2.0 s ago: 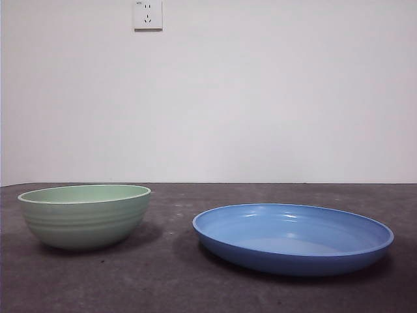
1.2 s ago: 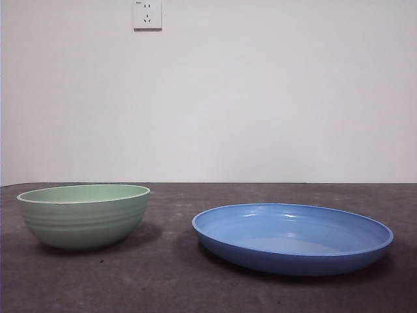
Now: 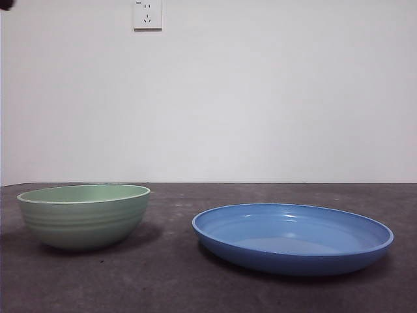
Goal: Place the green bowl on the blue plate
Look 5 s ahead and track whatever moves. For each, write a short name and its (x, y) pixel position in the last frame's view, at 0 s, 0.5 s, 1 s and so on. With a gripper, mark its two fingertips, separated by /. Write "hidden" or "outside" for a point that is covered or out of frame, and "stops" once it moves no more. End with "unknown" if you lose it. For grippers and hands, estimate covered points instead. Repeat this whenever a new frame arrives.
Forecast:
green bowl: (84, 217) (84, 217) (84, 217) (84, 217) (84, 217) (84, 217) (84, 217) (83, 216) (78, 214) (107, 165) (202, 155)
left gripper: (13, 3)/(10, 8) (61, 1)/(58, 3) (52, 15)/(49, 19) (44, 27)/(41, 32) (46, 54)/(38, 55) (58, 122)/(25, 122) (63, 192)/(3, 203) (51, 207)/(18, 214) (39, 206)/(27, 205) (66, 150)/(56, 149) (158, 142)/(150, 142)

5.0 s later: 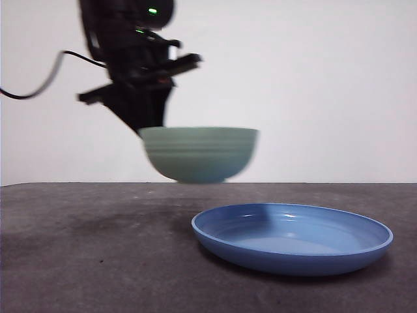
green bowl: (199, 154) (274, 186) (288, 214) (288, 218) stops
left gripper: (156, 141)/(147, 141) (225, 175)/(217, 175) (237, 199)/(228, 199) (265, 181)/(219, 190) (140, 46)/(128, 49) outside outside outside outside outside outside
right gripper: outside outside outside outside outside outside outside outside outside (371, 75)/(416, 109) (362, 150)/(412, 180)

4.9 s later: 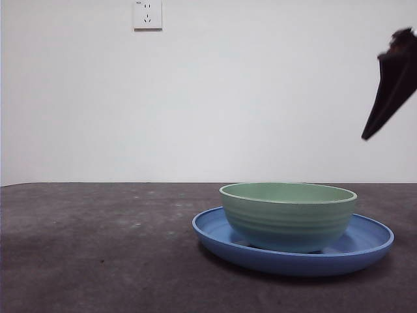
green bowl: (288, 218) (288, 218) (288, 217) (276, 199) (213, 166) (186, 204) (182, 215) stops
blue plate: (293, 239) (293, 239) (293, 238) (282, 221) (215, 187) (189, 225) (184, 236) stops
right gripper: (364, 139)/(416, 171) (356, 195)/(396, 213) (353, 232)/(377, 239) (346, 218)/(354, 219) (281, 188)/(289, 189) (261, 220)/(268, 222) (250, 221)/(268, 229) (258, 97)/(299, 131) (373, 27)/(382, 37) outside outside

